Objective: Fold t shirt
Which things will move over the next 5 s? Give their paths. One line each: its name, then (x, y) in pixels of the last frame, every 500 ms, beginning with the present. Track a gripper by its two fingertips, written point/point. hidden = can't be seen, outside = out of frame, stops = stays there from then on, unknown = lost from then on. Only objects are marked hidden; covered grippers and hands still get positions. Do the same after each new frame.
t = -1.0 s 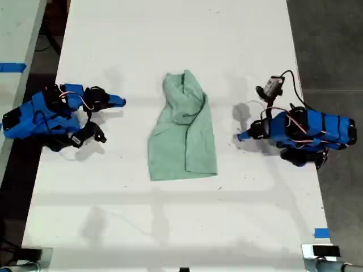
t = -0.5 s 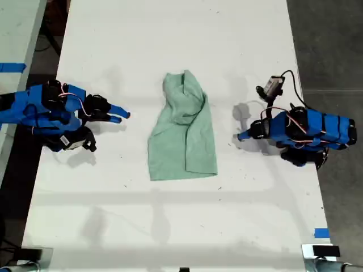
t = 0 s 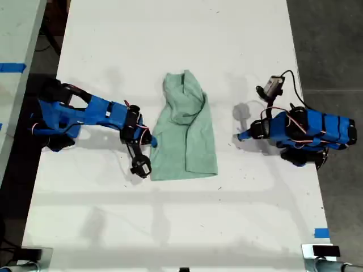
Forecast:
green cloth: (183, 131) (184, 131) (182, 132) (173, 134) (170, 134) (174, 133) stops
robot's left gripper: (141, 148)/(155, 148) (144, 147)/(157, 145) (146, 151)/(159, 150) (145, 150)/(146, 150) (148, 141)/(148, 141) (183, 140)/(194, 139) (188, 138)/(197, 137) (144, 124)/(144, 124) (129, 112)/(129, 112) (123, 105)/(123, 105) (124, 107)/(124, 106)

